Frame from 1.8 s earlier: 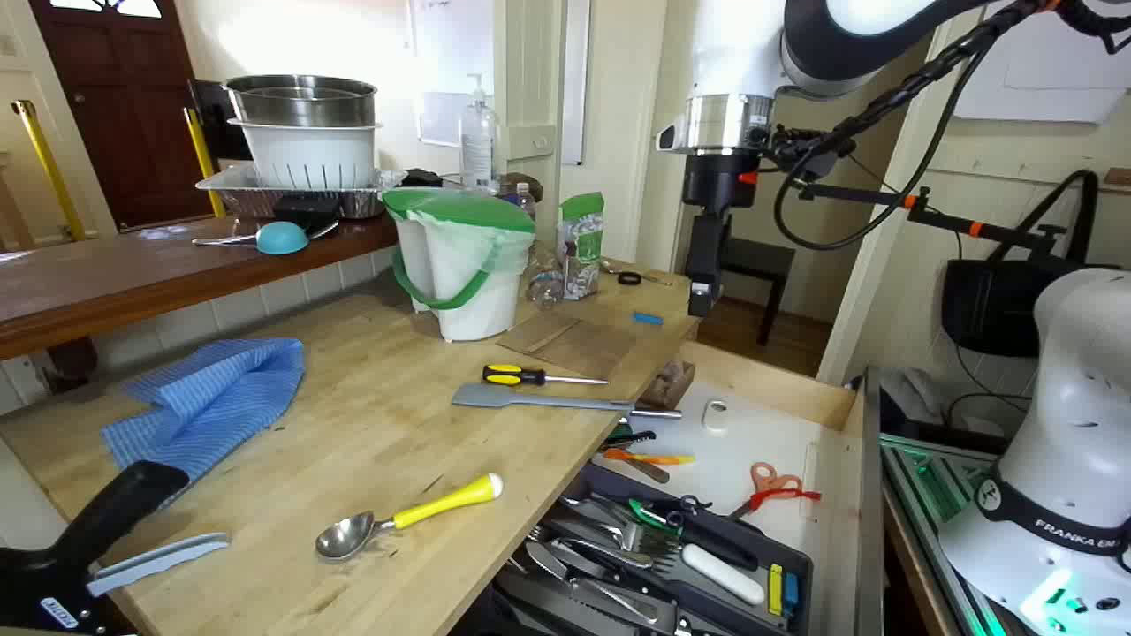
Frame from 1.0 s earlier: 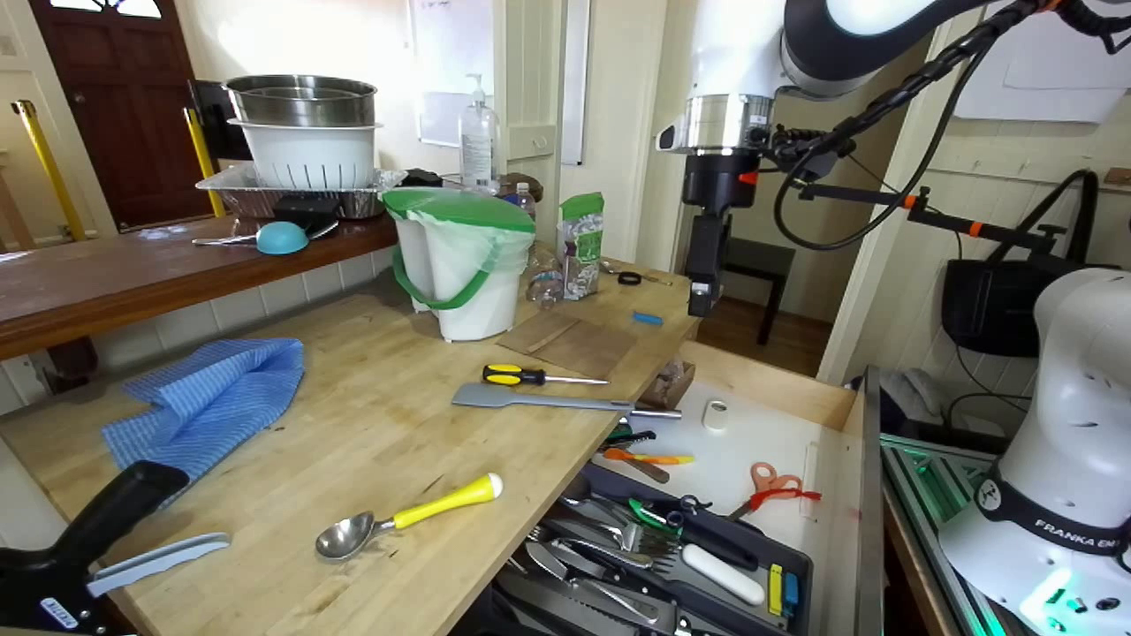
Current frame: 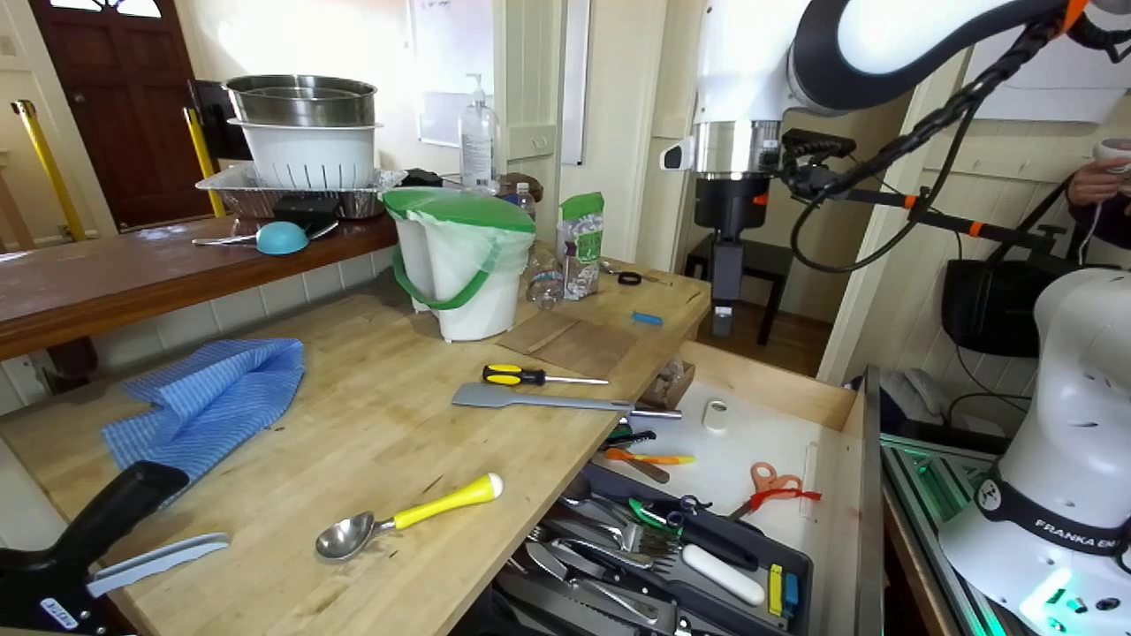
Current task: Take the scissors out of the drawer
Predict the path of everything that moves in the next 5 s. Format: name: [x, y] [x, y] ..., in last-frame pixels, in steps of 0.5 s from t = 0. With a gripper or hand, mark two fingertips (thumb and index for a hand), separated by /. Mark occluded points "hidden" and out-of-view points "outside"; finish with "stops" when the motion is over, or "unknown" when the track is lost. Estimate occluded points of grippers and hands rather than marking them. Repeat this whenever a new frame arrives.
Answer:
human hand: [1110, 159]/[1126, 166] outside [1025, 175]/[1007, 184] [1046, 172]/[1032, 185] [1057, 184]/[1044, 196] [1060, 203]/[1046, 212] [1080, 193]/[1074, 201] [1105, 175]/[1110, 184] [1089, 180]/[1086, 191] [1065, 191]/[1049, 203] [1058, 186]/[1047, 194]
gripper: [720, 311]/[722, 336] [727, 346]/[755, 380] [727, 367]/[762, 393] [727, 376]/[765, 401] [713, 402]/[766, 426] [720, 442]/[778, 467] [753, 495]/[806, 527] [750, 492]/[803, 526] [744, 464]/[790, 500] [747, 473]/[783, 509] [757, 478]/[786, 515]

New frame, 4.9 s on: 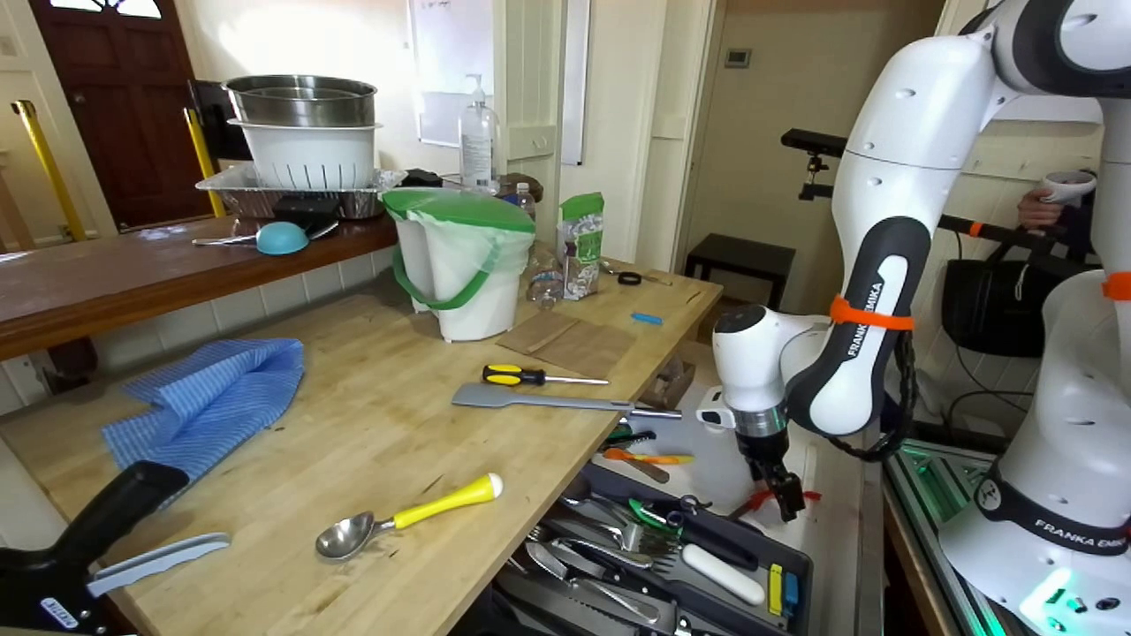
orange-handled scissors with red ribbon: [763, 489] [763, 489] [761, 489] [758, 489] [753, 483] [735, 476] [728, 446] [725, 368] [706, 317] [696, 299] [684, 288]
human hand: [1055, 187]/[1043, 194] [1080, 181]/[1074, 193] [1082, 184]/[1077, 196] [1083, 187]/[1078, 200] outside outside outside outside outside [1066, 186]/[1043, 201] [1014, 204]/[990, 220]
gripper: [758, 480]/[788, 516] [745, 473]/[774, 509] [737, 474]/[769, 507] [743, 483]/[758, 497] [745, 478]/[753, 487] [716, 476]/[721, 486] [713, 444]/[722, 453] [708, 370]/[719, 376] [688, 303]/[694, 309] [685, 302]/[690, 308] [681, 285]/[685, 292]

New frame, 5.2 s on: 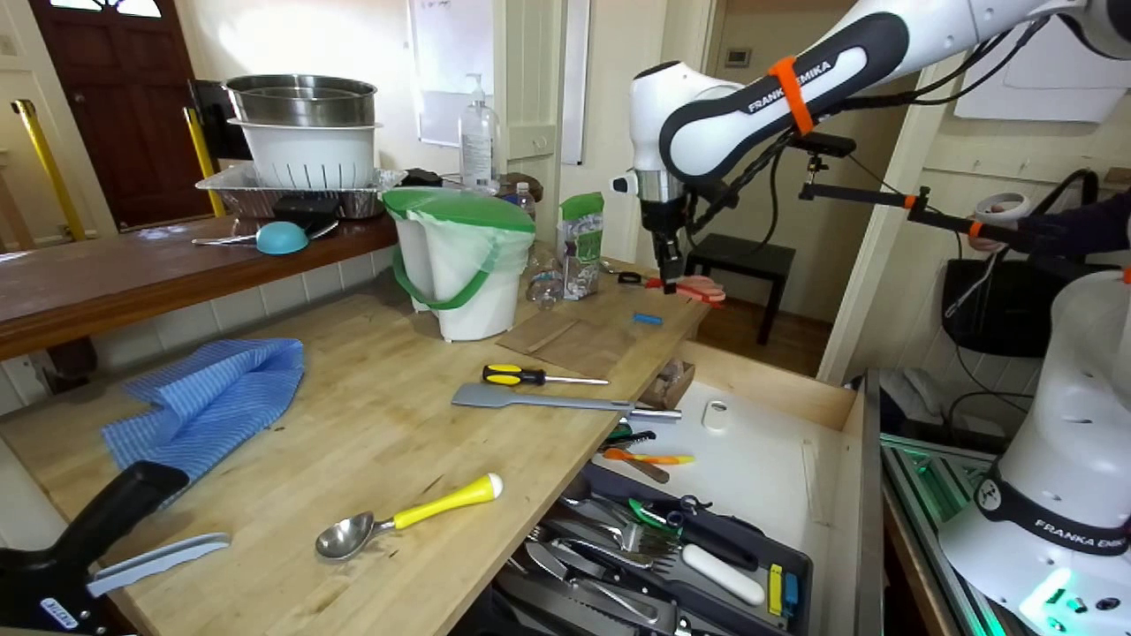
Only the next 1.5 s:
orange-handled scissors with red ribbon: [677, 286] [639, 296] [620, 312] [619, 322]
human hand: [998, 210]/[974, 228] [1013, 223]/[982, 243] [1018, 234]/[990, 251] [1021, 238]/[993, 254]
gripper: [668, 285]/[671, 291] [632, 292]/[633, 298] [615, 305]/[614, 311] [614, 319]/[610, 327]

